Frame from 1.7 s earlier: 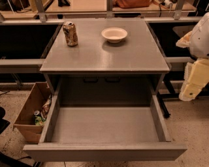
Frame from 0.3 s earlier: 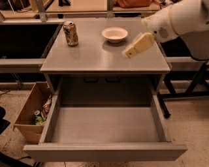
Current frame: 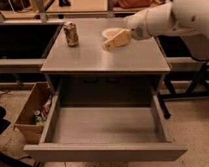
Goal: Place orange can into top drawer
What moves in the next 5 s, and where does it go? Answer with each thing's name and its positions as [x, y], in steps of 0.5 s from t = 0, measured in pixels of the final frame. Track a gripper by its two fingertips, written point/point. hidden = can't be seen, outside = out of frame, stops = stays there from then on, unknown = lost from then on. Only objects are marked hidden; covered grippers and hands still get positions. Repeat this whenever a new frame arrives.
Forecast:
orange can: [71, 34] [71, 34] [71, 34] [71, 34] [71, 34] [71, 34] [70, 34] [69, 33] [69, 33] [69, 29] [67, 29]
robot gripper: [104, 47]/[124, 19] [96, 41]/[120, 15] [87, 41]/[109, 17] [73, 41]/[97, 22] [64, 41]/[87, 23] [56, 40]/[81, 23] [56, 34]/[75, 22] [58, 29]/[69, 22] [58, 28]/[67, 22] [58, 24]/[67, 17] [55, 24]/[65, 15]

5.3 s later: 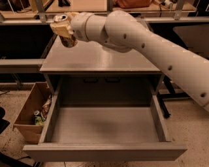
orange can: [65, 31] [59, 65] [55, 98] [74, 107] [81, 105] [81, 106] [83, 112] [85, 117] [85, 120] stops
robot gripper: [51, 26]/[63, 14] [44, 62]/[57, 47] [40, 98]/[51, 81] [62, 106]/[71, 90] [70, 104]/[79, 88] [70, 107]/[77, 90] [75, 116]/[78, 98] [76, 121]/[79, 104] [77, 124]/[79, 108] [77, 124]/[79, 108] [80, 127]/[82, 105]

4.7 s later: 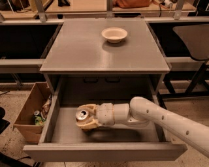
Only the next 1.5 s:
robot gripper: [77, 124]/[79, 108] [81, 129]/[83, 103] [86, 134]/[87, 98] [88, 138]/[90, 95]

